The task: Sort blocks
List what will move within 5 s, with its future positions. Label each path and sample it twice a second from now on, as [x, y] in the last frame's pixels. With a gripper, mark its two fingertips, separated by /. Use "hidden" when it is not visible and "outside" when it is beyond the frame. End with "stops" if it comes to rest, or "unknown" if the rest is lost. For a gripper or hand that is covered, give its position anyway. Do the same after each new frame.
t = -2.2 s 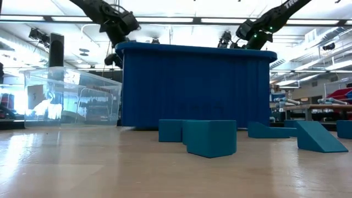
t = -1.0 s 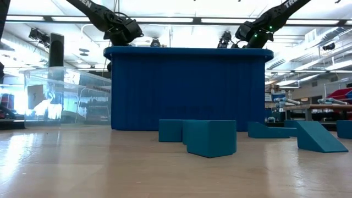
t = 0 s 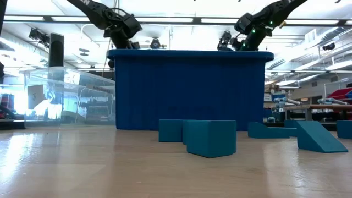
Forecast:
small teal block: [294, 126] [294, 126] [294, 126] [294, 126] [294, 126] [294, 126] [294, 126] [294, 126] [296, 126] [300, 118] [304, 68]
robot's left gripper: [137, 74]/[143, 73] [142, 58]/[148, 57] [140, 61]/[146, 60] [136, 79]/[142, 78] [136, 58]/[146, 56] [143, 13]/[148, 7] [144, 21]/[146, 12] [138, 22]/[140, 12] stops
robot's right gripper: [228, 73]/[233, 74] [229, 57]/[234, 57] [229, 58]/[234, 58] [227, 76]/[231, 76] [227, 51]/[235, 51] [252, 2]/[253, 15] [292, 14]/[291, 26] [297, 86]/[311, 90] [286, 120]/[303, 121] [297, 130]/[304, 129] [311, 70]/[314, 72]

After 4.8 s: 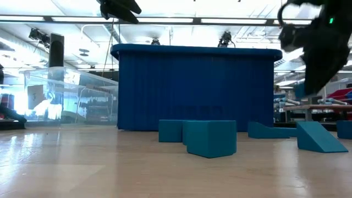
small teal block: [303, 91] [271, 40] hidden hidden hidden hidden hidden hidden hidden hidden hidden
long flat teal block: [288, 132] [288, 132] [288, 132] [288, 132] [288, 132] [286, 111] [282, 80] [260, 40] hidden hidden hidden
robot's right gripper: [308, 94]/[312, 95] [264, 18]/[267, 24] [252, 39]/[259, 42] [281, 28]/[276, 41] [300, 113]/[301, 114] [298, 136]/[300, 136] [302, 118]/[299, 119] [252, 29]/[252, 32] [246, 42]/[253, 44] [260, 33]/[256, 45] [272, 104]/[261, 107]

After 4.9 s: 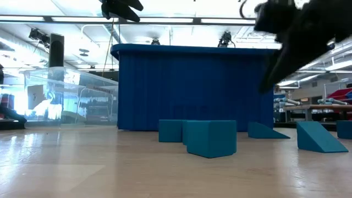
teal wedge block: [265, 131] [265, 131] [257, 130] [254, 130] [254, 130] [256, 131] [250, 93] [243, 56] [242, 38] hidden hidden
robot's left gripper: [140, 20]/[143, 9] [140, 20]/[143, 9] [140, 20]/[143, 9] [147, 11]/outside [152, 0]/outside outside [151, 3]/outside outside [153, 2]/outside [150, 14]/outside [151, 14]/outside
robot's right gripper: [270, 84]/[260, 90] [263, 138]/[249, 131] [258, 114]/[254, 113] [257, 73]/[253, 76] [255, 137]/[245, 132] [245, 138]/[240, 137] [238, 78]/[233, 82] [225, 15]/[224, 21] [233, 37]/[235, 39] [236, 49]/[239, 50] [238, 51]/[240, 52]

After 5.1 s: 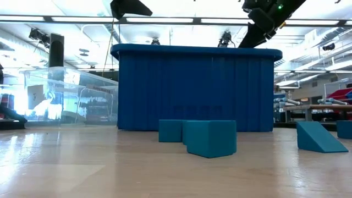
teal rectangular block: [348, 130] [348, 130] [348, 130] [348, 130] [348, 130] [348, 130] [348, 130] [348, 128] [345, 109] [322, 54] [271, 22]
robot's right gripper: [238, 51]/[240, 52] [243, 59]/[247, 61] [246, 35]/[250, 46] [296, 0]/[283, 24] [319, 31]/[301, 52] outside/[340, 84] outside outside outside [321, 61]/[318, 63] [257, 4]/[256, 6]

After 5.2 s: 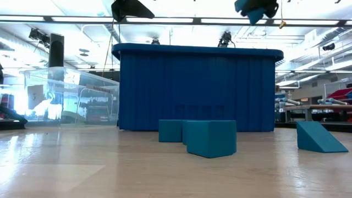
teal rectangular block: [250, 10] [245, 34] [249, 43] [252, 51] [253, 54] hidden hidden hidden hidden hidden hidden
teal wedge block: [318, 138] [318, 138] [318, 138] [318, 138] [318, 138] [318, 138] [318, 138] [318, 138] [315, 138] [312, 136] [309, 134]
robot's right gripper: [243, 11]/[243, 13] [239, 38]/[240, 38] [244, 47]/[244, 47] [248, 58]/[249, 58] [247, 58]/[247, 58] [245, 47]/[247, 49] [270, 0]/[256, 18] [333, 15]/[296, 42] [344, 133]/[299, 127] [333, 155]/[294, 145] [318, 152]/[304, 148]

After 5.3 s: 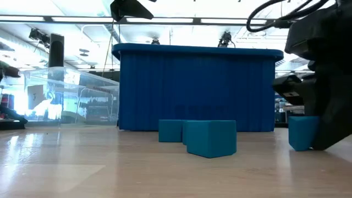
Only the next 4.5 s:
teal wedge block: [307, 133] [290, 55] [241, 22] [243, 42] hidden hidden hidden hidden hidden hidden
robot's left gripper: [153, 17]/outside [152, 17]/outside [154, 15]/outside [154, 16]/outside [156, 18]/outside [157, 23]/[158, 2] [150, 31]/[153, 14] [164, 55]/[160, 50] [173, 113]/[166, 112] [171, 126]/[166, 125]
robot's right gripper: [315, 151]/[308, 150] [296, 72]/[296, 72] [243, 30]/[243, 30] [245, 48]/[245, 48] [242, 18]/[240, 25] [232, 9]/[221, 22] [215, 39]/[205, 48] [211, 39]/[204, 51] [209, 42]/[204, 55] [209, 45]/[204, 57]

